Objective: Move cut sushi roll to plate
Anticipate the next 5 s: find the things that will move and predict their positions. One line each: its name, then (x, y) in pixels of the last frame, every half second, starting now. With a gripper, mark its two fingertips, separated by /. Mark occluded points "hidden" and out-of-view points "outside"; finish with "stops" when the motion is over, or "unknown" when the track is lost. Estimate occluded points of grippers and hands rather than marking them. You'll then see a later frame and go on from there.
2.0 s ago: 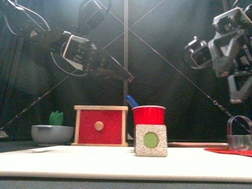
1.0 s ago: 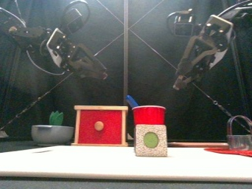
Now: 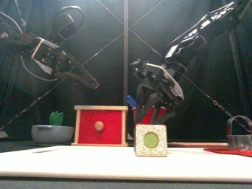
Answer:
sushi piece with green centre: hidden hidden (166, 130) (184, 133) (187, 138) (187, 138) (187, 138) (187, 138) (187, 138) (186, 139) (181, 139)
sushi piece with red centre: hidden hidden hidden hidden hidden hidden hidden hidden hidden (177, 121) (195, 134)
left gripper: (97, 86)/(95, 87) (96, 87)/(94, 88) (96, 88)/(94, 88) (95, 88)/(94, 89) (95, 88)/(94, 89) (95, 88)/(94, 89) (95, 88)/(94, 89) (95, 89)/(93, 90) (94, 90)/(93, 91) stops
right gripper: (139, 125)/(156, 128) (148, 134)/(162, 135) (164, 128)/(169, 129) (181, 129)/(187, 130) (178, 119)/(190, 125) (167, 104)/(174, 112) (139, 122)/(143, 126) (141, 132)/(144, 134) (147, 136)/(148, 137) (176, 119)/(178, 121) (193, 133)/(198, 133)

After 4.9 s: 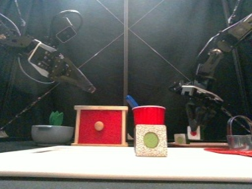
sushi piece with red centre: (194, 133) (196, 139) (196, 139) (196, 139) (196, 139) (196, 139) (196, 139) (193, 139) stops
sushi piece with red centre: hidden hidden hidden hidden hidden hidden (191, 120) (202, 132) (201, 138) stops
left gripper: (94, 90)/(92, 91) (93, 91)/(92, 92) (94, 94)/(93, 95) (95, 97)/(94, 98) (95, 97)/(94, 98) (95, 97)/(93, 98) (94, 98)/(93, 99) (94, 98)/(93, 99) (97, 95)/(96, 96) stops
right gripper: (193, 131)/(196, 131) (192, 137)/(203, 138) (173, 124)/(177, 128) (155, 118)/(154, 123) (148, 134)/(149, 136) (161, 131)/(161, 132) (190, 121)/(192, 122) (199, 133)/(207, 134) (191, 115)/(198, 122) (173, 114)/(173, 119) (159, 135)/(157, 135)

